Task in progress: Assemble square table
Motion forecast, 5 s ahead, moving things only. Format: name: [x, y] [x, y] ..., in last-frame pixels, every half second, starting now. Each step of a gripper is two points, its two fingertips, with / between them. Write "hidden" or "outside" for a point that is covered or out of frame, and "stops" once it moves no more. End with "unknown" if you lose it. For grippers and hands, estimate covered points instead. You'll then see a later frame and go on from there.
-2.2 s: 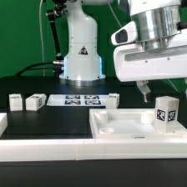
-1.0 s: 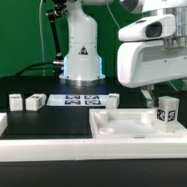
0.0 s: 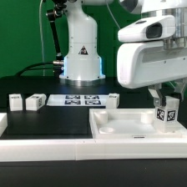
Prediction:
gripper: [163, 105]/[175, 102] [158, 103]/[174, 102] [158, 102]/[173, 103] [160, 102]/[172, 103] [155, 101]/[185, 103] [153, 103]/outside [154, 106]/[184, 102] [159, 105]/[180, 100] [163, 104]/[175, 101] [160, 103]/[175, 102] [158, 103]/[174, 103]

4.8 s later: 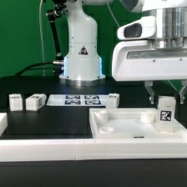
white table leg: [166, 115] [159, 115] [157, 116] stops
white square tabletop: [131, 124] [128, 124] [127, 124] stops
gripper: [159, 103]/[175, 103] [154, 102]/[170, 103] [145, 102]/[172, 105] [143, 91]/[177, 92] [142, 90]/[176, 91] [133, 89]/[165, 88] [131, 88]/[162, 88] [109, 84]/[137, 84] [104, 86]/[130, 85] [98, 90]/[122, 90] [97, 91]/[121, 91]

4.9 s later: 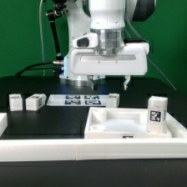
white table leg: [113, 101] [113, 101] [113, 101] [113, 101] [113, 101] [113, 101] [112, 101] [113, 91] [113, 81] [110, 77] [108, 81]
gripper: [97, 90]/[121, 90] [102, 89]/[126, 89] [103, 86]/[127, 87] [101, 90]/[125, 91] [101, 97]/[125, 98] [100, 100]/[124, 101] [107, 101]/[117, 101] [107, 94]/[118, 95] [107, 74]/[118, 74] [104, 76]/[116, 75] [101, 74]/[113, 73]

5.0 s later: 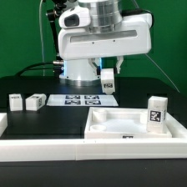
white table leg: [108, 81] [105, 81] [104, 83] [101, 84] [92, 86] [89, 87] [89, 93] [89, 96] [92, 100] [96, 105] [100, 110]
gripper: [101, 74]/[113, 73] [98, 73]/[111, 72] [98, 70]/[111, 70] [91, 71]/[105, 70] [87, 71]/[101, 71] [83, 72]/[97, 73] [81, 78]/[96, 78] [81, 80]/[97, 80] [90, 85]/[106, 85] [92, 89]/[107, 89] [92, 95]/[107, 95]

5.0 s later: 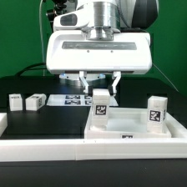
white table leg: [157, 115] [156, 115] [156, 115] [156, 115] [156, 115] [156, 115] [156, 115] [156, 115] [157, 115] [160, 113] [162, 112]
white table leg: [100, 110] [100, 112] [99, 112] [98, 112] [98, 112] [98, 112] [98, 112] [98, 112] [98, 112] [103, 112] [106, 111]
gripper: [92, 95]/[107, 95] [93, 96]/[108, 97] [84, 97]/[116, 98] [82, 94]/[116, 95] [79, 87]/[113, 87] [86, 95]/[120, 91] [82, 98]/[115, 94] [81, 102]/[115, 98] [90, 101]/[106, 99] [94, 100]/[109, 99] [101, 99]/[112, 101]

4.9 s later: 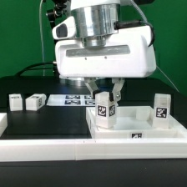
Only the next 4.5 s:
gripper: [100, 100]/[112, 100] [102, 99]/[111, 101] [97, 99]/[117, 102] [92, 101]/[123, 101] [89, 102]/[123, 100] [89, 104]/[120, 99] [98, 102]/[112, 100] [97, 102]/[112, 101] [97, 102]/[110, 102] [101, 101]/[109, 103]

